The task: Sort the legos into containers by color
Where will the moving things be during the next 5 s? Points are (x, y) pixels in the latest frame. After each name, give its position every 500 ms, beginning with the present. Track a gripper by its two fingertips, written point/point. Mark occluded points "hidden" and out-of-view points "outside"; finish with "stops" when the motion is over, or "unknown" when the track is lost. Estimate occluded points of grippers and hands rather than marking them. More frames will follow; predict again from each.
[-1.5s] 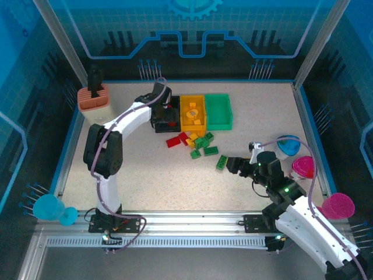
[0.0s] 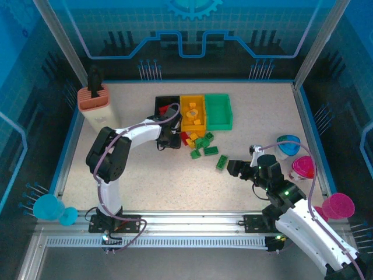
robot's left gripper: (170, 145)/(176, 146) (168, 138)/(174, 139) (163, 116)/(168, 116) (164, 110)/(174, 109) (159, 117)/(174, 116) (172, 139)/(180, 138) (175, 139)/(185, 138) (178, 137)/(190, 136) (177, 139)/(188, 138) stops

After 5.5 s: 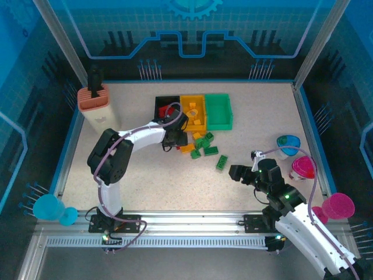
red lego brick: (178, 145) (177, 145) (172, 141) hidden hidden (165, 108) stops
robot's left gripper: (170, 143)/(182, 142) (171, 143)/(181, 143) (169, 141)/(175, 141) (161, 109)/(169, 108) (160, 109)/(174, 107) (151, 123)/(167, 121) (150, 170)/(164, 170) (149, 181)/(163, 181) stops
robot's right gripper: (231, 167)/(244, 168) (231, 168)/(244, 169) (232, 167)/(244, 168) (232, 167)/(245, 168) (234, 171)/(247, 172) (230, 164)/(244, 165) (207, 144)/(224, 140) (192, 146)/(207, 140) (193, 146)/(205, 141) (196, 144)/(201, 142) (206, 114)/(212, 112)

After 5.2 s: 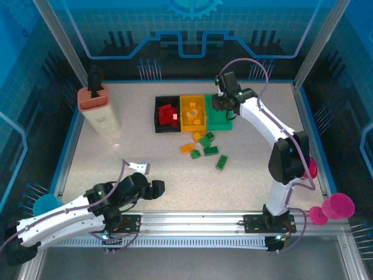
small green lego brick: (195, 154) (195, 154) (195, 154) hidden hidden (195, 154) (195, 152) hidden (218, 111) (220, 115) (221, 116)
robot's left gripper: (148, 183)/(162, 184) (151, 182)/(166, 183) (172, 172)/(189, 175) (184, 164)/(199, 164) (188, 155)/(199, 154) (190, 153)/(197, 153) (192, 146)/(197, 146) (210, 113)/(215, 112) (210, 106)/(215, 105) (206, 107)/(221, 102) (185, 125)/(201, 122)
robot's right gripper: (216, 103)/(222, 102) (211, 107)/(228, 105) (222, 131)/(240, 129) (227, 156)/(244, 156) (230, 161)/(246, 162) (230, 164)/(246, 165) (229, 163)/(245, 165) (230, 165)/(246, 166) (231, 170)/(246, 170) (231, 171)/(246, 172) (227, 174)/(241, 175)

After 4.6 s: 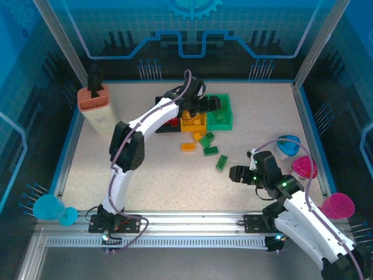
long green lego brick: (221, 162) (221, 162) (221, 162) hidden hidden hidden (218, 110) stops
robot's left gripper: (202, 111)/(218, 107) (180, 131)/(196, 129) (158, 162)/(175, 162) (152, 168)/(169, 166) (152, 173)/(168, 172) (151, 178)/(167, 177) (152, 180)/(168, 179) (157, 177)/(173, 177) stops
robot's right gripper: (232, 172)/(246, 173) (225, 173)/(238, 174) (219, 162)/(231, 163) (219, 165)/(225, 165) (219, 136)/(225, 137) (214, 112)/(220, 112) (213, 122)/(230, 122) (209, 144)/(228, 142) (203, 152)/(221, 147) (205, 154)/(217, 151) (206, 150)/(218, 147)

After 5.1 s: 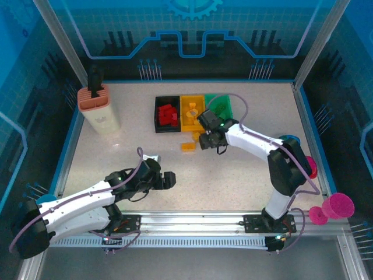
long yellow lego brick: (188, 146) (188, 146) (188, 146) (188, 146) (188, 146) (188, 146) hidden hidden hidden hidden (189, 121)
robot's left gripper: (156, 179)/(173, 178) (156, 178)/(172, 177) (155, 179)/(171, 178) (155, 179)/(171, 178) (156, 175)/(174, 175) (172, 159)/(191, 159) (180, 148)/(197, 149) (180, 149)/(194, 150) (180, 144)/(191, 145) (182, 109)/(194, 109) (180, 108)/(198, 108)
robot's right gripper: (206, 143)/(218, 140) (218, 110)/(229, 111) (214, 112)/(225, 112) (211, 113)/(226, 113) (211, 122)/(228, 122) (212, 153)/(228, 152) (225, 161)/(242, 161) (226, 163)/(243, 164) (226, 164)/(243, 165) (227, 166)/(244, 166) (227, 167)/(245, 168)

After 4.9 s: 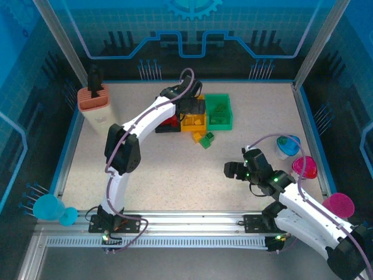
robot's left gripper: (181, 108)/(199, 109) (171, 111)/(191, 111) (160, 150)/(179, 151) (148, 164)/(165, 164) (145, 169)/(162, 168) (144, 169)/(162, 168) (144, 168)/(162, 168) (142, 170)/(160, 169) stops
robot's right gripper: (228, 167)/(245, 168) (222, 163)/(239, 163) (202, 145)/(218, 141) (189, 135)/(202, 130) (192, 138)/(202, 134) (194, 137)/(200, 135) (186, 113)/(192, 111) (187, 121)/(201, 116) (193, 128)/(201, 125) (189, 127)/(197, 124) (187, 124)/(194, 121)

